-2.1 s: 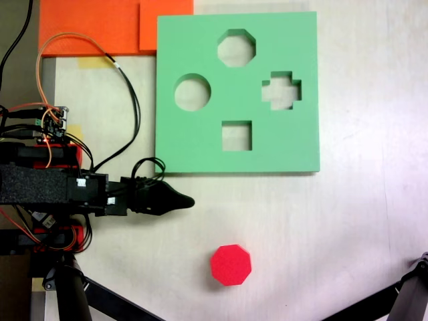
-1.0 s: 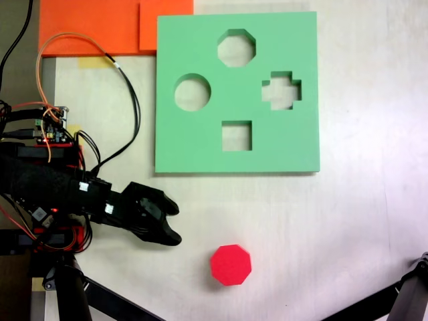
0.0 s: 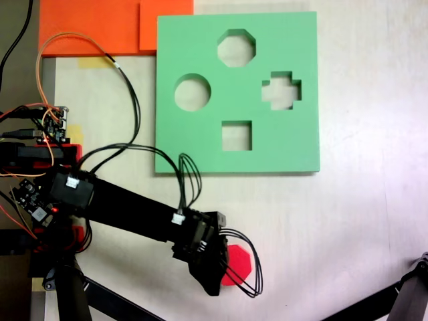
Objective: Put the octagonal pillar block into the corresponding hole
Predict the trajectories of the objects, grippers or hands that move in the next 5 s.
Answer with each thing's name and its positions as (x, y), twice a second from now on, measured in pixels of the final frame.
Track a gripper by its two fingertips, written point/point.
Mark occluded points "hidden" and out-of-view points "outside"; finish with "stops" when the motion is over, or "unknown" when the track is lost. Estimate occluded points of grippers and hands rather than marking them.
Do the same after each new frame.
red octagonal pillar block: (231, 265) (231, 265) (231, 265) (231, 264) (229, 250) (216, 179) (203, 108) (205, 90) (222, 64) (236, 43) (235, 42)
black robot gripper: (216, 239)/(214, 294) (227, 243)/(224, 306) (233, 245)/(229, 308) (233, 246)/(229, 294) (231, 232)/(227, 269) (217, 160)/(210, 198) (203, 88)/(193, 127) (206, 71)/(195, 110) (221, 46)/(209, 84) (232, 26)/(221, 63) (227, 24)/(226, 64)

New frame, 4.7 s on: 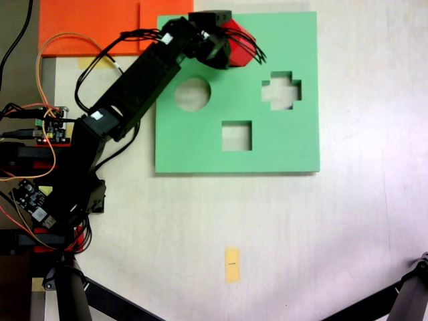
black robot gripper: (229, 25)/(224, 64) (226, 24)/(227, 64) (226, 23)/(227, 64) (227, 22)/(228, 62) (226, 22)/(227, 63) (227, 21)/(229, 63) (226, 21)/(226, 62) (228, 22)/(227, 63) (237, 24)/(236, 67) (230, 22)/(236, 97) (218, 140)/(223, 182)

